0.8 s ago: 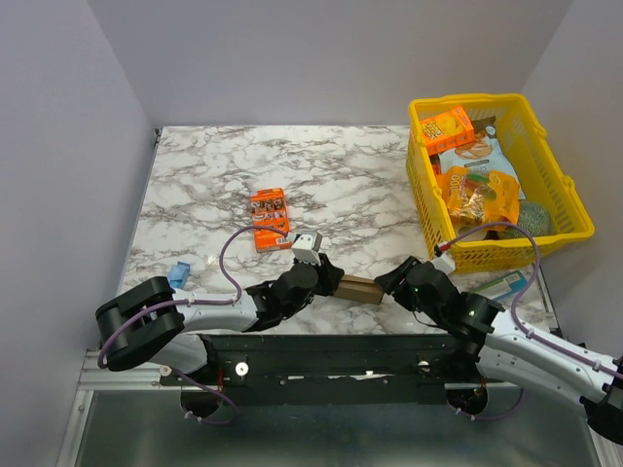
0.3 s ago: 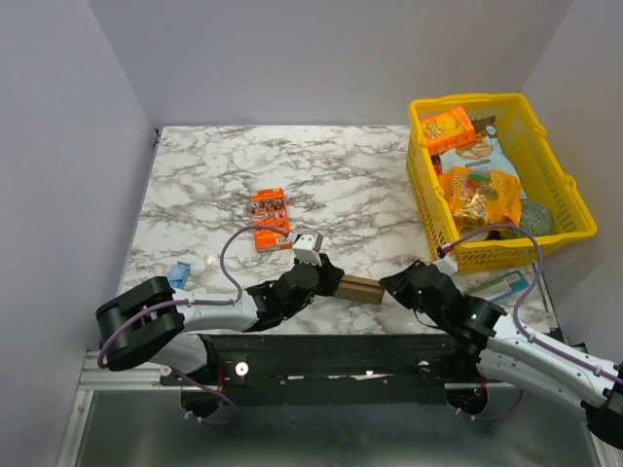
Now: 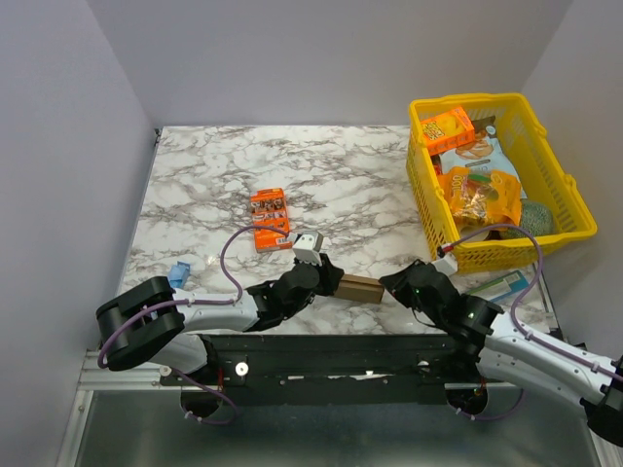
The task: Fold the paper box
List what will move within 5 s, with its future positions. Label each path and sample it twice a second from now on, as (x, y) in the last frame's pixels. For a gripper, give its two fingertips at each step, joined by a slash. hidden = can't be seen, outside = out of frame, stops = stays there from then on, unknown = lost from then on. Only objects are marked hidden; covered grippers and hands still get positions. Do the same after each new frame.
brown cardboard box: (358, 289) (355, 288) (349, 291) (343, 293) (342, 294) (342, 295) (347, 295) (351, 296) stops
robot's left gripper: (335, 271)/(341, 272) (332, 271)/(338, 272) (307, 271)/(332, 275) (293, 279)/(317, 279) (306, 284)/(317, 283) (315, 289)/(321, 291) (323, 288)/(329, 290) (325, 290)/(331, 292) stops
robot's right gripper: (383, 280)/(386, 283) (380, 281)/(382, 283) (375, 282)/(377, 284) (369, 281)/(371, 283) (368, 282)/(370, 283) (368, 281)/(369, 283) (374, 282)/(376, 284) (376, 287)/(383, 294) (379, 289)/(389, 300) stops

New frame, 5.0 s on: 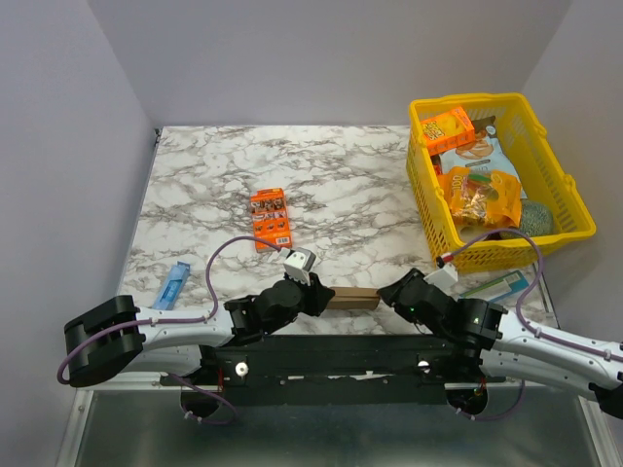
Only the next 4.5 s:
brown cardboard box: (352, 298) (352, 298) (352, 305) (352, 311) (351, 318) (348, 318) (344, 313) (337, 283) (321, 224) (321, 224)
robot's left gripper: (327, 291)/(332, 294) (327, 291)/(332, 294) (326, 291)/(332, 293) (324, 298)/(330, 300) (311, 319)/(332, 336) (302, 302)/(325, 313) (314, 310)/(331, 315) (310, 290)/(327, 291) (305, 235)/(327, 238) (247, 197)/(274, 195)
robot's right gripper: (380, 290)/(389, 298) (380, 292)/(388, 300) (380, 295)/(381, 296) (378, 295)/(378, 296) (385, 317)/(397, 325) (367, 321)/(381, 329) (358, 310)/(371, 318) (351, 273)/(364, 283) (324, 208)/(343, 215) (370, 177)/(397, 182)

